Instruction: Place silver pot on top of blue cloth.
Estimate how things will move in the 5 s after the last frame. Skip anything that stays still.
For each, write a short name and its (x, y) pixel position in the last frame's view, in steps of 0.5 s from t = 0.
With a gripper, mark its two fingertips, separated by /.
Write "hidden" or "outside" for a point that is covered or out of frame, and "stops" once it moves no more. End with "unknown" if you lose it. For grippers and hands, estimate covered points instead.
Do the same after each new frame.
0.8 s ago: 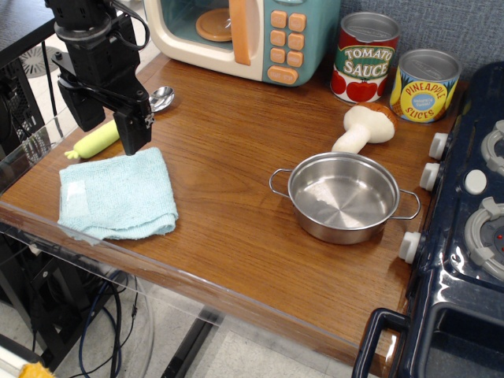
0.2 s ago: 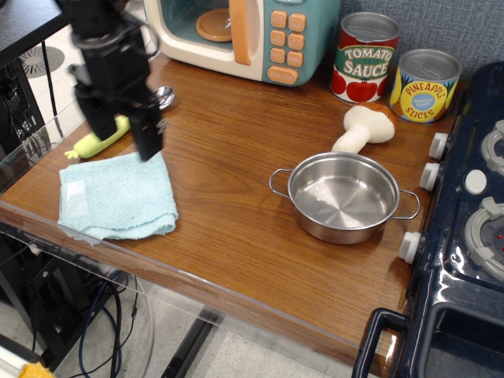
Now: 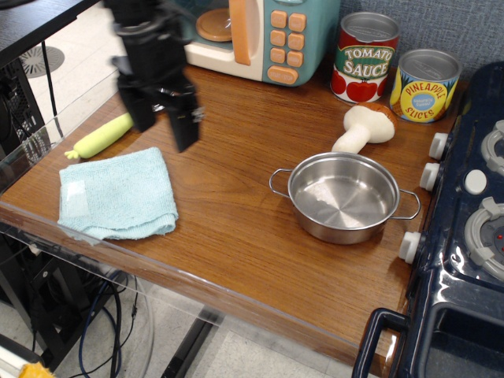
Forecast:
silver pot: (343, 198) (343, 198) (343, 198) (343, 198) (351, 197) (330, 170) (228, 151) (126, 150) (104, 180) (107, 187) (107, 187)
black robot gripper: (145, 129)/(187, 149) (246, 123)/(283, 146) (305, 145)/(337, 169) (309, 174)/(327, 186) (311, 178)/(324, 187) (283, 158)/(293, 166) (180, 148)/(189, 155) (79, 151)/(87, 157) (58, 180)/(67, 185) (52, 181)/(80, 190) (43, 173)/(91, 186)

